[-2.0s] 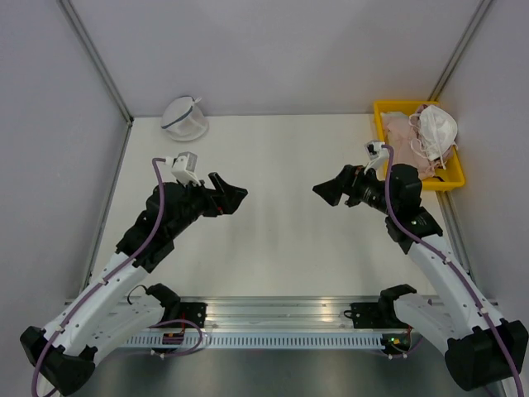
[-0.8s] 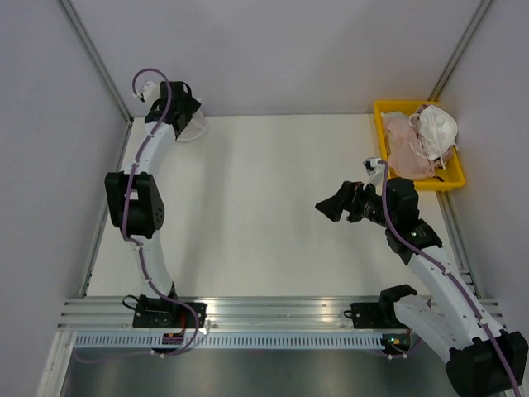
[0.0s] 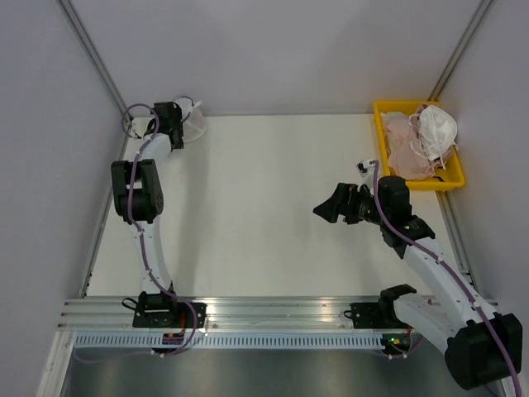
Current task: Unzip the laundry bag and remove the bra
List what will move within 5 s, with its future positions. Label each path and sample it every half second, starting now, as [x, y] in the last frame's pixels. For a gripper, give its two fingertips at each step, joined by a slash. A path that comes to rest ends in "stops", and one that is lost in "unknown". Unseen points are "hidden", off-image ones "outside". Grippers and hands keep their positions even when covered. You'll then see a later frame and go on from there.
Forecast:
white mesh laundry bag: [184, 119] [190, 115] [225, 140] [259, 184] [276, 221] [278, 224] [279, 220] [283, 212] [293, 219] [297, 226] [299, 227]
robot's left gripper: [180, 138]/[178, 115] [184, 112]/[184, 109] [220, 145]/[220, 144] [260, 179]/[260, 179] [261, 220]/[261, 219] [266, 226]/[266, 226] [266, 226]/[267, 212] [259, 222]/[270, 215] [253, 243]/[268, 234] [270, 240]/[283, 227] [280, 233]/[291, 218]
robot's right gripper: [315, 210]/[333, 208] [317, 212]/[335, 210] [324, 202]/[346, 203] [317, 191]/[335, 194] [301, 212]/[315, 218] [298, 223]/[305, 226] [301, 219]/[301, 219] [307, 211]/[307, 211] [311, 217]/[311, 217] [314, 223]/[314, 223] [314, 225]/[314, 225]

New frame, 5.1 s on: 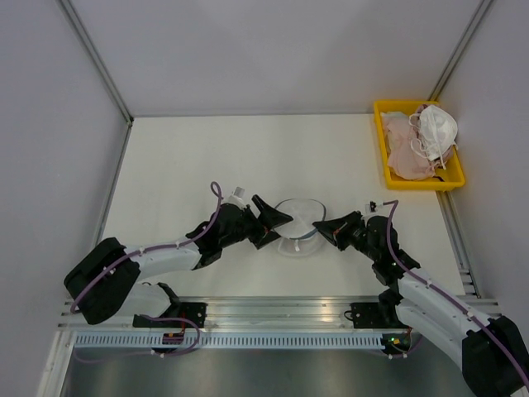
white mesh laundry bag: [299, 227] [298, 229] [298, 230] [296, 225] [287, 229] [290, 228] [290, 226] [291, 226] [292, 227] [289, 229] [288, 225]
robot's left gripper: [280, 233]/[291, 218] [276, 237]/[287, 221] [281, 226]/[282, 225] [280, 218]/[280, 218] [275, 220]/[275, 220] [281, 215]/[281, 215] [283, 213]/[283, 213] [284, 214]/[284, 214] [284, 215]/[284, 215] [277, 215]/[277, 215] [283, 209]/[283, 209]
robot's right gripper: [314, 225]/[314, 225] [313, 224]/[313, 224] [312, 225]/[312, 225] [311, 215]/[320, 224] [318, 225]/[327, 228] [305, 241]/[311, 241] [300, 241]/[307, 240] [293, 239]/[301, 238] [296, 237]/[296, 237] [303, 239]/[303, 239] [306, 241]/[306, 241]

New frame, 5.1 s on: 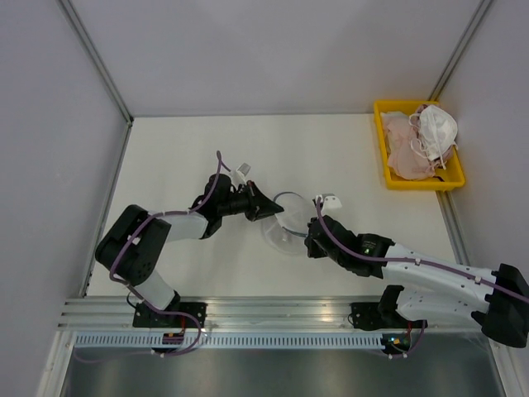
white mesh laundry bag: [288, 224] [288, 221] [289, 221] [289, 222] [288, 222] [286, 226] [279, 228] [274, 223] [272, 219] [276, 216] [279, 219]
robot's left gripper: [282, 209]/[282, 209] [276, 207]/[276, 207] [268, 206]/[277, 199] [246, 221]/[260, 213] [255, 246]/[269, 233] [270, 237]/[281, 226] [278, 222]/[278, 222] [263, 213]/[263, 213] [264, 208]/[264, 208] [254, 213]/[269, 204] [231, 220]/[246, 212]
robot's right gripper: [306, 241]/[306, 241] [311, 242]/[311, 242] [316, 242]/[316, 242] [311, 243]/[311, 243] [280, 252]/[280, 252] [275, 252]/[275, 252] [280, 249]/[280, 249] [289, 246]/[289, 246] [298, 236]/[298, 236] [307, 229]/[307, 229] [298, 237]/[298, 237]

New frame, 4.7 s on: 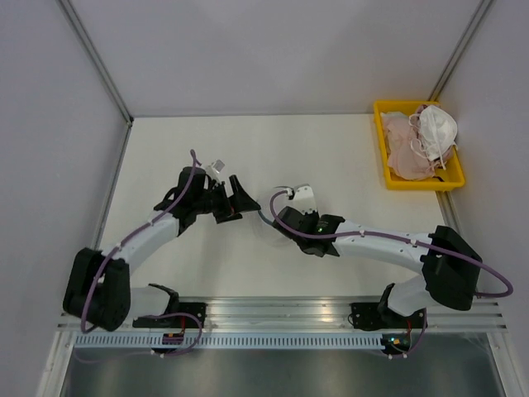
white mesh laundry bag: [279, 216] [280, 221] [279, 226] [277, 229] [276, 224] [277, 218] [281, 215] [286, 215] [286, 222] [285, 223] [282, 225]
robot's left gripper: [242, 215]/[259, 207] [235, 233]/[250, 222] [254, 239]/[268, 226] [266, 229]/[267, 229] [264, 220]/[264, 220] [268, 213]/[268, 213] [262, 206]/[276, 199] [244, 217]/[260, 207] [257, 231]/[273, 221] [271, 225]/[287, 216] [281, 221]/[281, 221]
robot's right gripper: [308, 229]/[308, 229] [286, 242]/[286, 242] [268, 252]/[268, 252] [269, 251]/[269, 251] [286, 247]/[286, 247] [305, 241]/[305, 241] [314, 229]/[314, 229] [303, 235]/[303, 235] [278, 242]/[278, 242] [278, 245]/[278, 245] [280, 246]/[280, 246]

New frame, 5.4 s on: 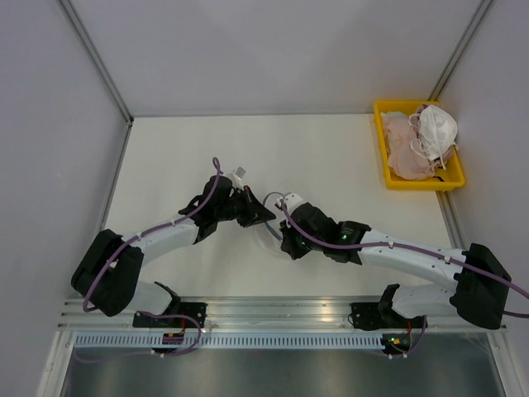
white mesh laundry bag: [280, 225] [274, 222] [271, 217] [274, 214] [278, 215] [280, 215] [280, 215] [280, 215] [279, 217] [275, 221] [274, 221]
robot's left gripper: [274, 216]/[274, 216] [265, 213]/[265, 213] [264, 211]/[264, 211] [261, 215]/[267, 209] [250, 221]/[261, 213] [227, 219]/[240, 210] [224, 226]/[237, 216] [223, 226]/[236, 216] [223, 228]/[236, 217] [227, 224]/[239, 212] [241, 200]/[257, 192]
robot's right gripper: [282, 248]/[282, 248] [289, 250]/[289, 250] [298, 238]/[298, 238] [309, 229]/[309, 229] [310, 230]/[327, 224] [291, 212]/[305, 207] [257, 214]/[269, 208] [267, 212]/[269, 211] [271, 207]/[271, 207] [279, 207]/[279, 207] [296, 214]/[296, 214]

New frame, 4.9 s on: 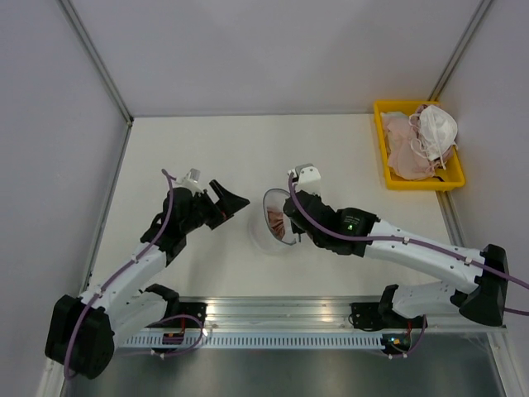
white mesh laundry bag: [274, 221] [274, 221] [272, 220] [273, 220] [274, 220] [272, 231] [269, 247] stops
pink bra: [272, 224] [271, 224] [268, 223] [269, 223] [269, 223] [259, 229] [253, 241] stops
robot's left gripper: [233, 212]/[248, 201] [264, 190]/[285, 190] [249, 194]/[273, 196] [250, 193]/[274, 195] [263, 202]/[263, 202] [249, 216]/[249, 216] [245, 226]/[245, 226] [244, 229]/[244, 229] stops
robot's right gripper: [295, 212]/[295, 212] [296, 213]/[296, 213] [296, 213]/[296, 213] [296, 213]/[296, 213] [303, 213]/[303, 213] [326, 228]/[341, 228] [276, 237]/[290, 233] [251, 242]/[264, 237] [245, 245]/[261, 232] [246, 240]/[261, 225] [253, 232]/[253, 232]

